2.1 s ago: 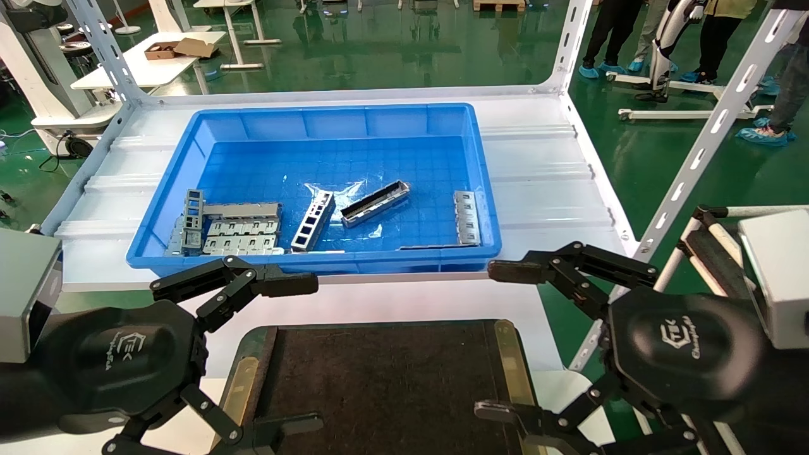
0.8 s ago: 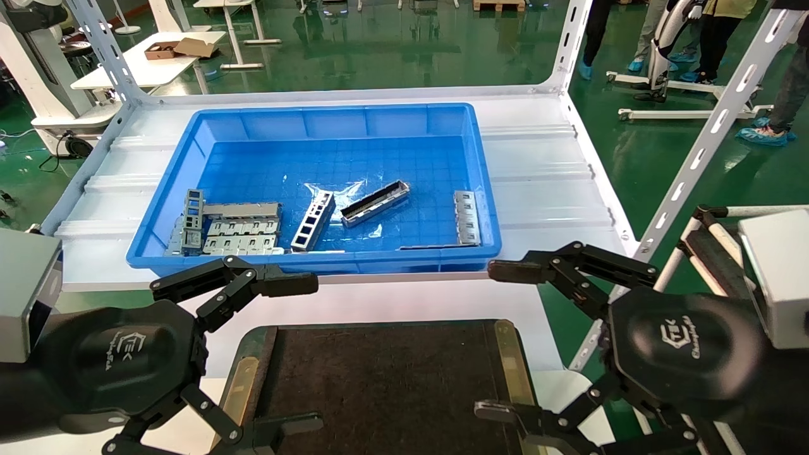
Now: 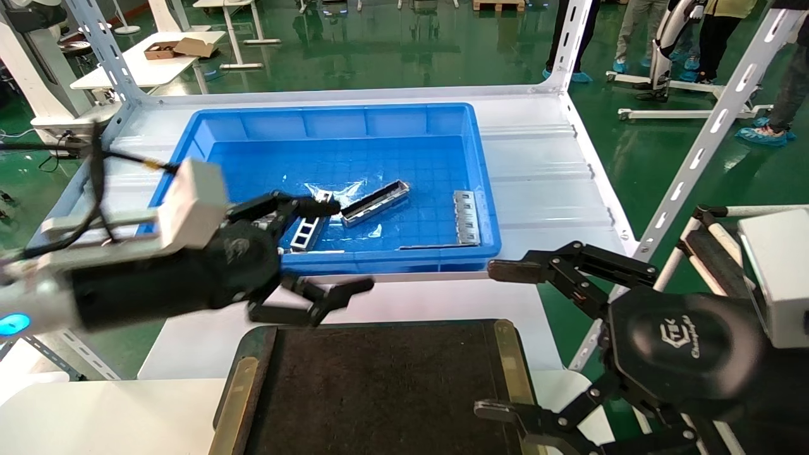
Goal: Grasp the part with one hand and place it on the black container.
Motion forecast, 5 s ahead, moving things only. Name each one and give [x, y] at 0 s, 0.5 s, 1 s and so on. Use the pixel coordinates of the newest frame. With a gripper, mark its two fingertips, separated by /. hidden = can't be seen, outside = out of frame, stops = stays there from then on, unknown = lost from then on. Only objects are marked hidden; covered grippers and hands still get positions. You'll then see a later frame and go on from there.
silver metal bracket: [375, 203] [375, 203] [375, 203] [375, 203] [375, 203] [378, 207] [380, 211] [381, 206] [389, 187] [406, 187] [410, 324]
robot's left gripper: [365, 274]/[341, 213] [397, 217]/[367, 173] [410, 202]/[378, 167] [405, 208]/[373, 178] [399, 217]/[368, 189] [397, 216]/[373, 195] [391, 210]/[379, 200] [389, 205]/[381, 198] [401, 168]/[393, 161] [420, 174]/[412, 164] [420, 311]/[413, 299]
robot's right gripper: [529, 397]/[531, 288] [529, 397]/[531, 288] [529, 397]/[531, 288] [529, 397]/[531, 288] [527, 395]/[529, 290] [518, 379]/[521, 299] [509, 355]/[511, 317] [507, 339]/[508, 330] stops

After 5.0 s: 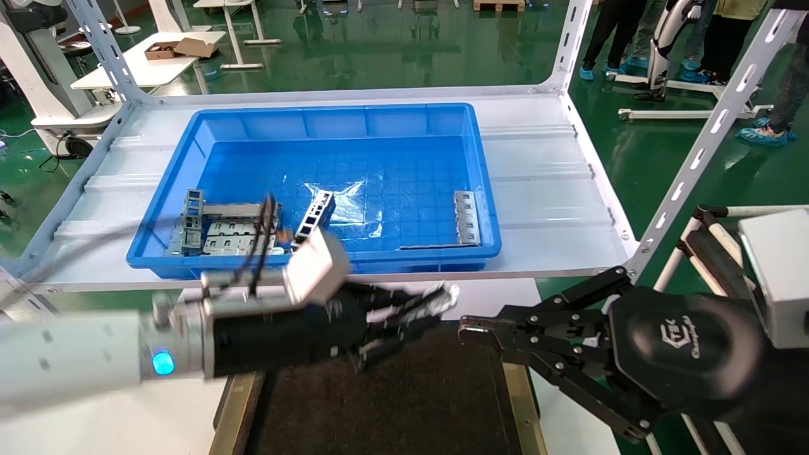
silver metal bracket: [410, 324] [392, 385] [393, 368] [389, 371] [384, 374] stops
robot's left gripper: [420, 311]/[413, 299] [402, 365]/[394, 357] [402, 356]/[393, 352] [394, 358]/[385, 356] [386, 363]/[377, 363] [386, 361]/[377, 361] [384, 359]/[375, 360] [383, 361]/[373, 362] [389, 359]/[372, 361] [386, 357]/[355, 357] [359, 367]/[322, 360]
robot's right gripper: [507, 337]/[507, 332] [507, 337]/[507, 332] [507, 337]/[507, 332] [507, 337]/[507, 332] [507, 337]/[507, 332] [507, 337]/[507, 332] [507, 337]/[507, 332] [507, 341]/[508, 329] [510, 359]/[512, 313] [521, 384]/[523, 296] [528, 396]/[530, 289]

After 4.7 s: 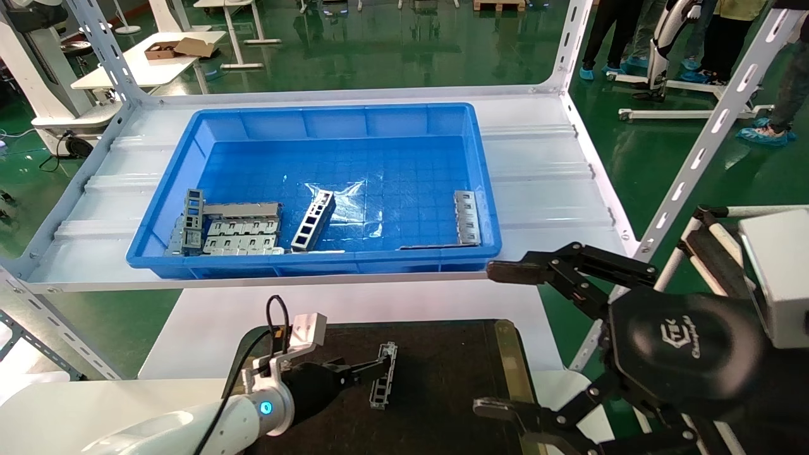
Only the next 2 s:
robot's left gripper: [376, 360]/[342, 357] [350, 377]/[313, 365] [337, 382]/[301, 361] [332, 369]/[298, 345] [339, 367]/[307, 338]

